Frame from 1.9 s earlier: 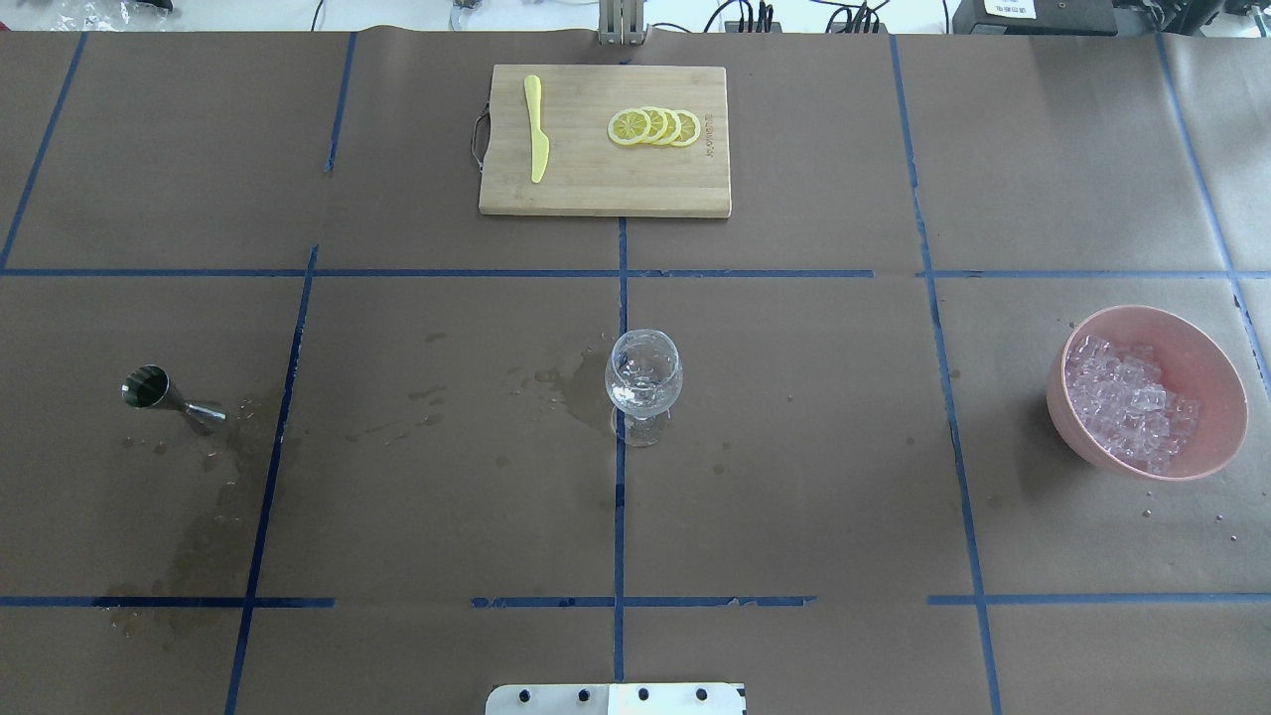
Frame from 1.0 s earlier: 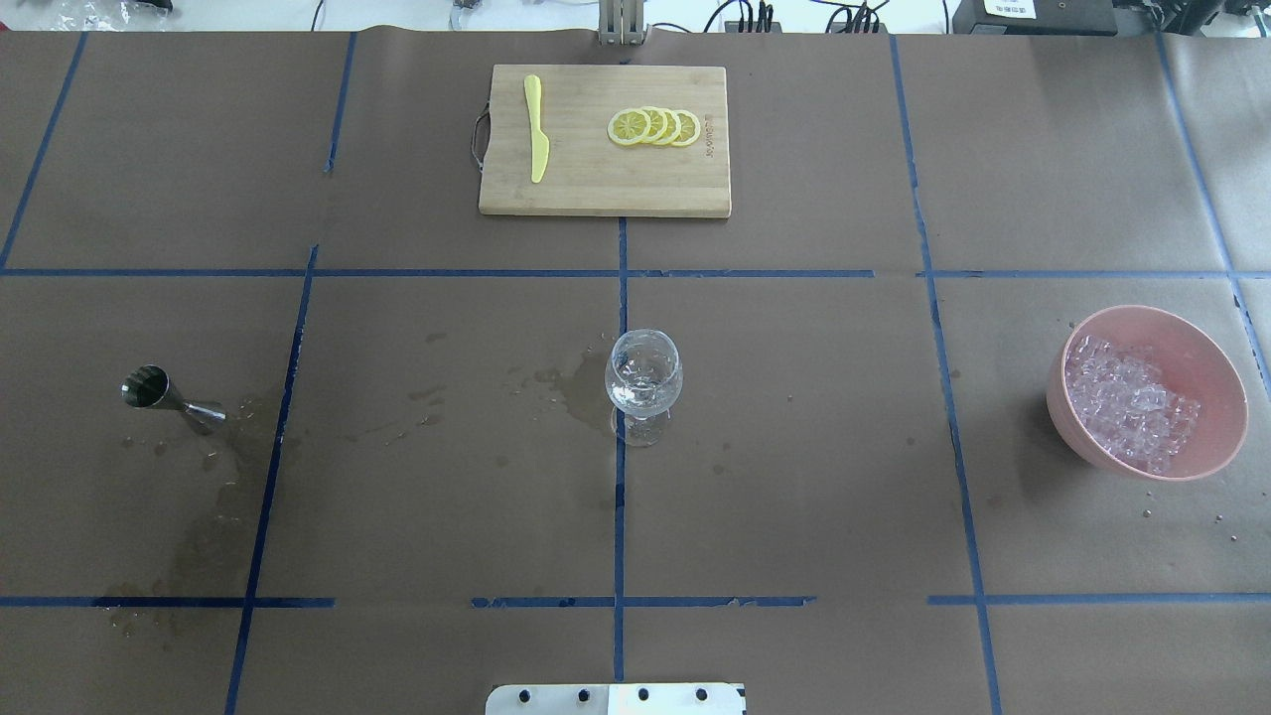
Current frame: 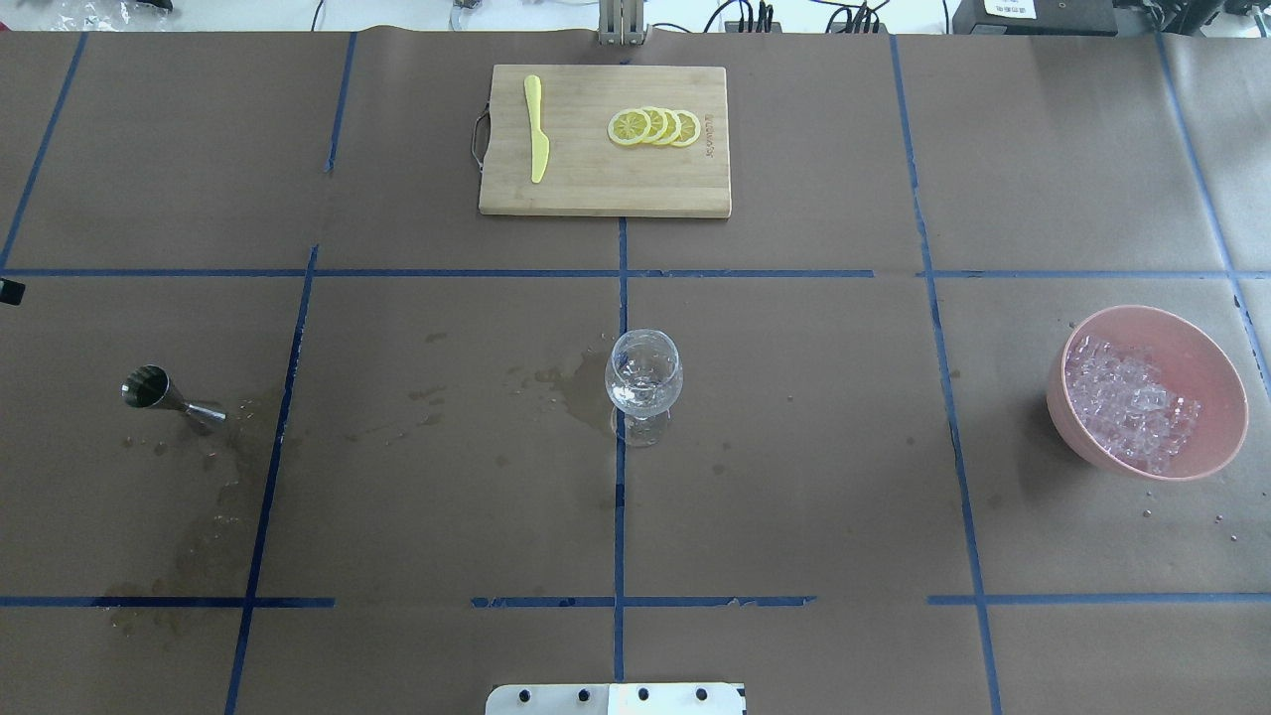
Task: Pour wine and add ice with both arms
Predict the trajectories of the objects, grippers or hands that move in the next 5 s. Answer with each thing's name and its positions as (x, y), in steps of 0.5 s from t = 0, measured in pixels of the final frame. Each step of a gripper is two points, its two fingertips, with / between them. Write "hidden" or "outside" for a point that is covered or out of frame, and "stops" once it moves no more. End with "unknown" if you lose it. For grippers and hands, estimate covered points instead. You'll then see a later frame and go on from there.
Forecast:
steel jigger: (171, 397) (171, 397) (171, 397) (171, 397) (171, 397) (171, 397) (171, 397) (171, 397) (167, 396) (162, 390) (204, 372)
robot's left gripper: outside/(18, 296) outside/(69, 336) (42, 396)/(115, 416) (96, 479)/(172, 489) (127, 475)/(204, 466) (102, 418)/(181, 407) (135, 402)/(212, 393) (137, 392)/(210, 384) (146, 390)/(206, 384) (168, 376)/(188, 374) (209, 357)/(228, 355)

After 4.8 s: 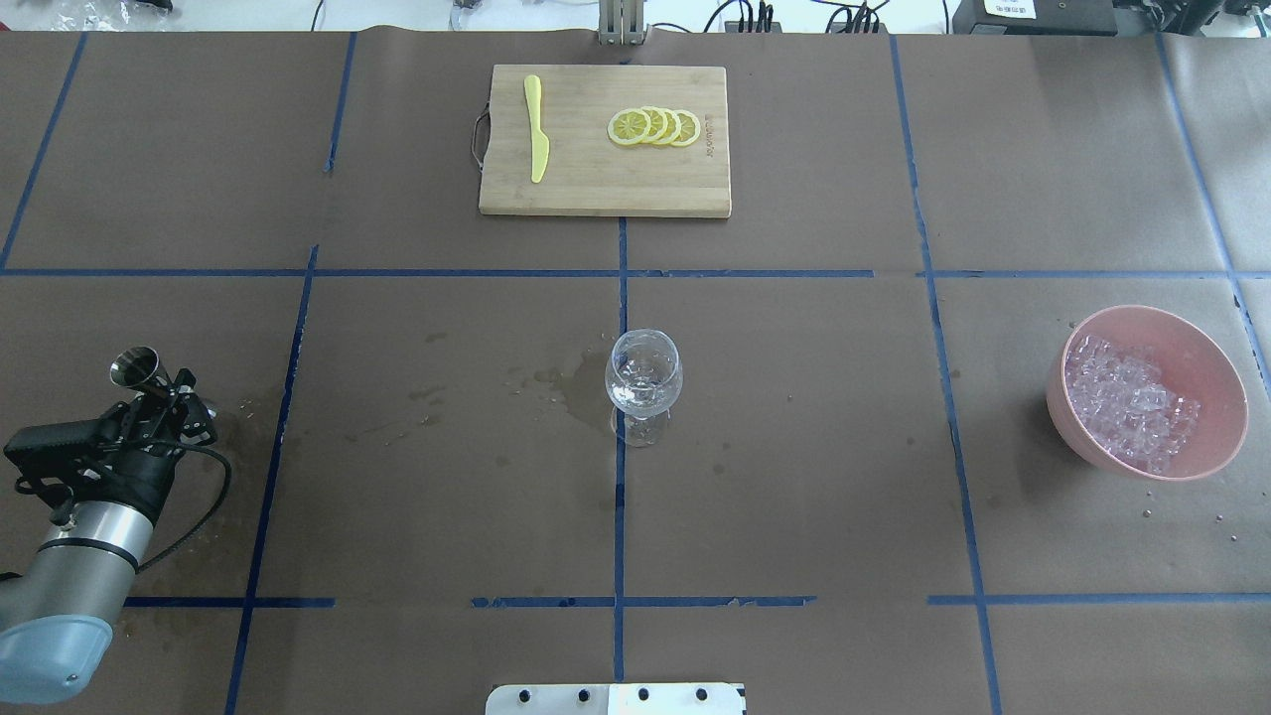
steel jigger: (159, 383) (278, 353) (374, 329) (441, 329) (491, 339) (526, 358) (559, 373) (578, 365) (585, 345) (580, 335) (578, 337)
robot's left gripper: (181, 366)/(201, 364) (281, 343)/(299, 342) (392, 316)/(410, 316) (451, 317)/(471, 319) (505, 331)/(525, 335) (537, 340)/(558, 349) (557, 344)/(577, 355) (565, 335)/(582, 349) (567, 311)/(580, 326) (565, 304)/(574, 319) (565, 304)/(570, 320)

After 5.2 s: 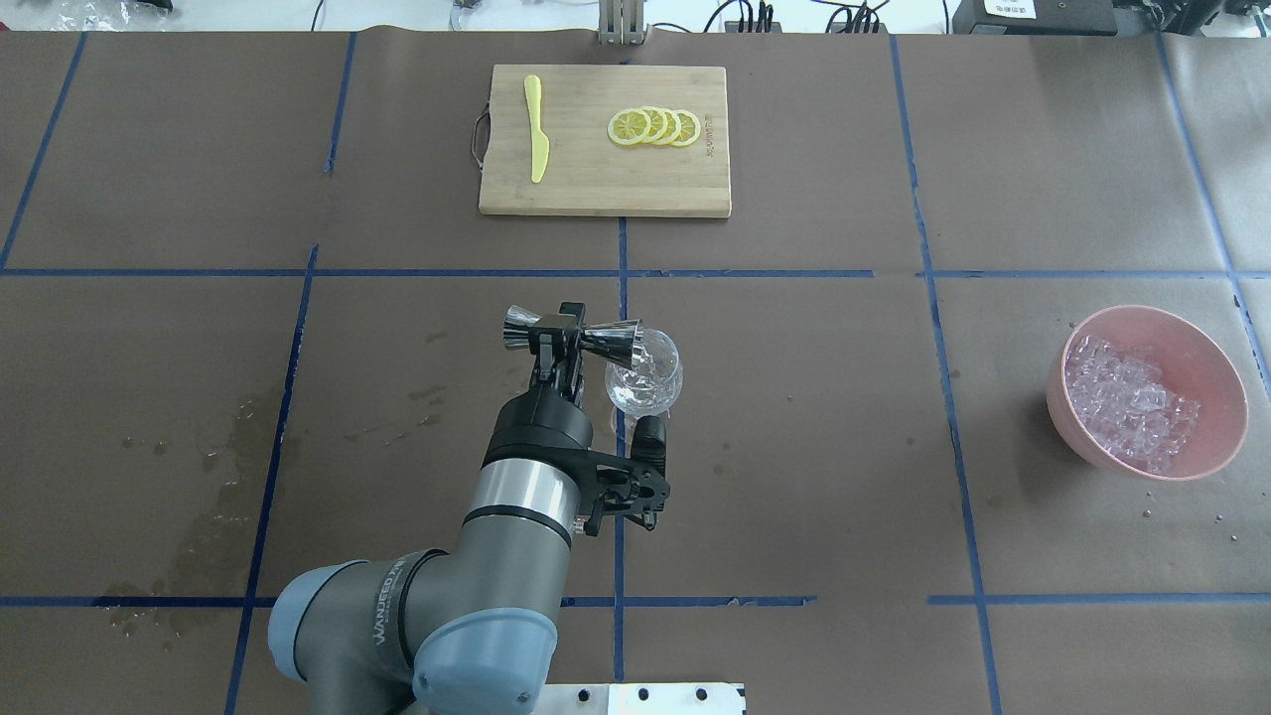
steel jigger: (578, 338) (583, 338) (540, 322) (490, 305) (441, 288) (367, 292) (260, 319) (175, 342) (137, 348) (129, 359) (139, 371)
robot's left gripper: (570, 304)/(572, 320) (582, 301)/(579, 317) (575, 287)/(576, 304) (516, 265)/(528, 282) (431, 265)/(450, 278) (357, 285)/(378, 291) (262, 315)/(283, 318) (175, 331)/(193, 331) (138, 339)/(157, 339) (139, 348)/(157, 347) (148, 360)/(166, 359)
robot's right gripper: outside outside outside outside (1255, 307)/outside (1232, 310)/outside (1214, 304)/outside stops

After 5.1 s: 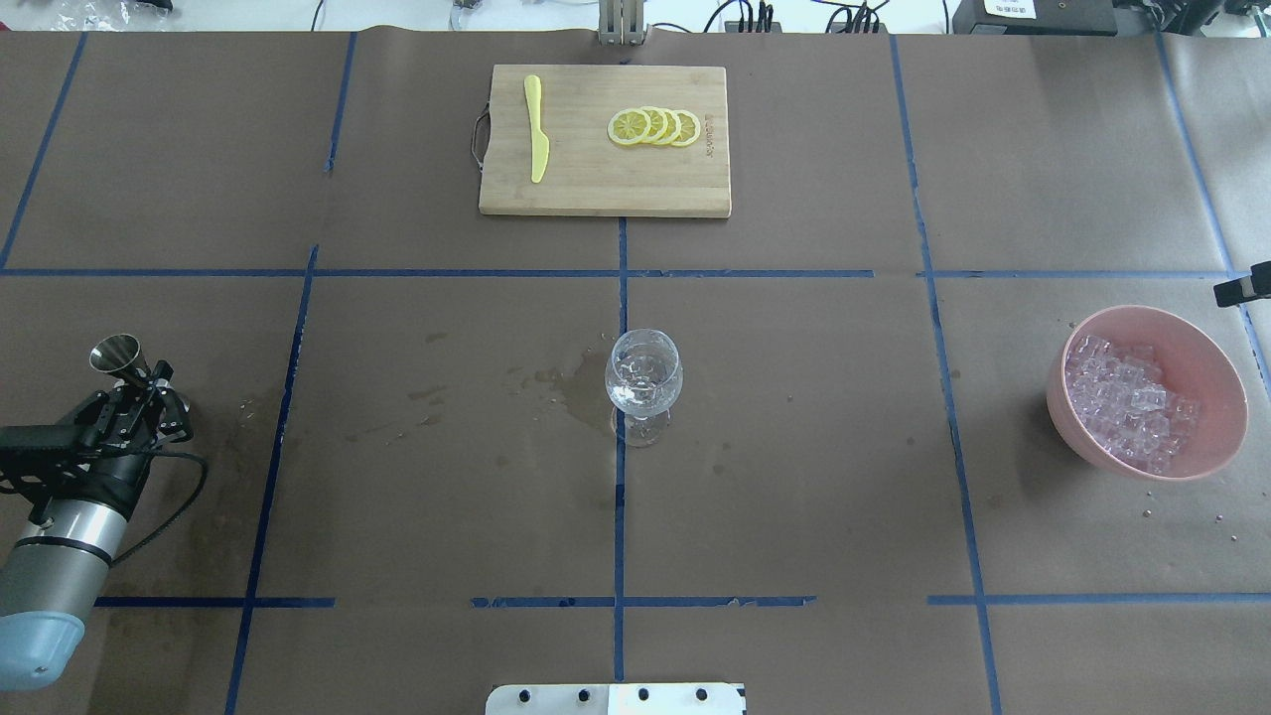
clear ice cube: (1148, 397) (1148, 397) (1148, 397) (1148, 397) (1148, 397) (1148, 397) (1148, 397) (1147, 397) (1142, 398) (1137, 399) (1123, 387)
robot's left gripper: (149, 361)/(167, 361) (155, 367)/(172, 367) (159, 372)/(178, 372) (145, 381)/(200, 381) (114, 394)/(192, 398) (109, 442)/(184, 457) (66, 453)/(139, 483) outside/(56, 452) outside/(46, 466) outside/(34, 469) outside/(22, 457)
robot's right gripper: (1215, 298)/outside (1215, 297)/outside (1215, 296)/outside (1215, 296)/outside (1215, 296)/outside (1214, 297)/outside (1170, 327)/(1232, 334) (1130, 387)/(1200, 393) (1114, 411)/(1185, 421) (1102, 405)/(1157, 413) (1125, 395)/(1145, 398)

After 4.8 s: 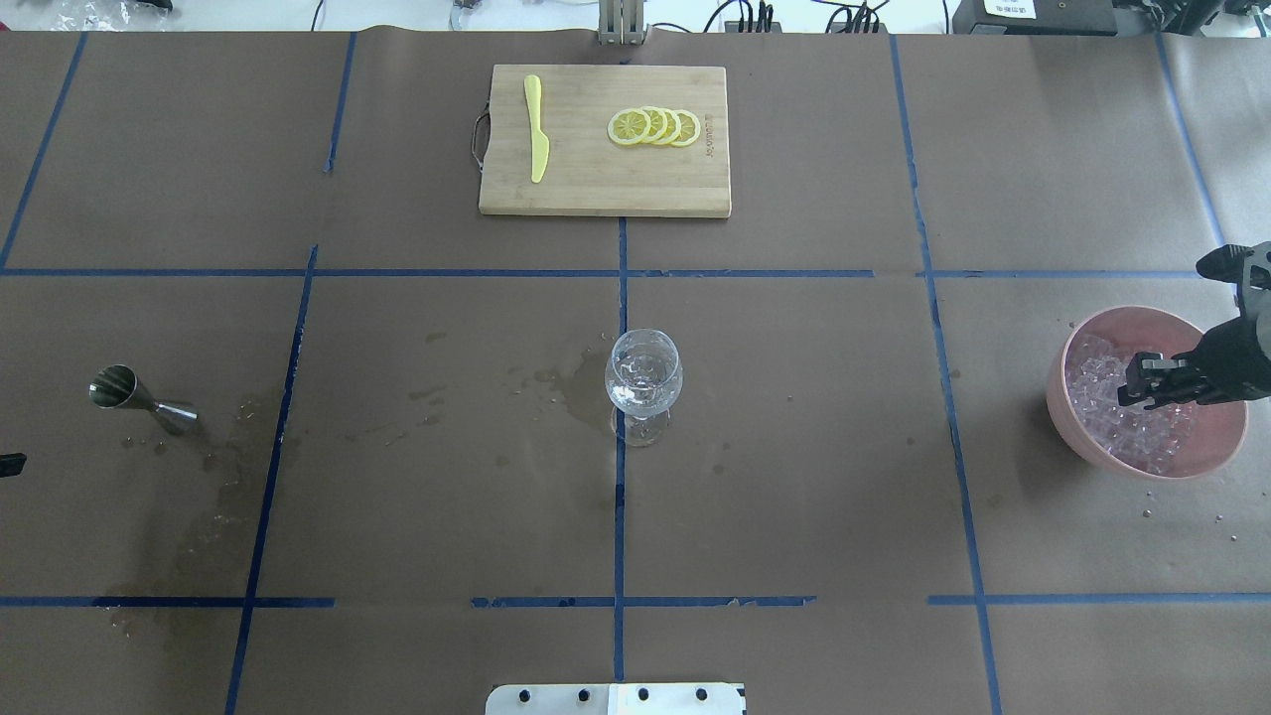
clear ice cube: (1134, 399) (1106, 368) (1078, 336) (939, 338) (772, 348) (614, 357) (625, 361) (639, 370) stops
robot's left gripper: outside/(26, 462) outside outside outside outside outside outside outside outside outside outside
robot's right gripper: (1112, 398)/(1146, 403) (1131, 382)/(1151, 385) (1084, 329)/(1103, 334) (920, 314)/(939, 323) (689, 340)/(711, 351) (603, 353)/(625, 364) (620, 355)/(643, 366) (626, 340)/(673, 363) (768, 291)/(853, 325) (1021, 241)/(1110, 251) (1258, 234)/outside

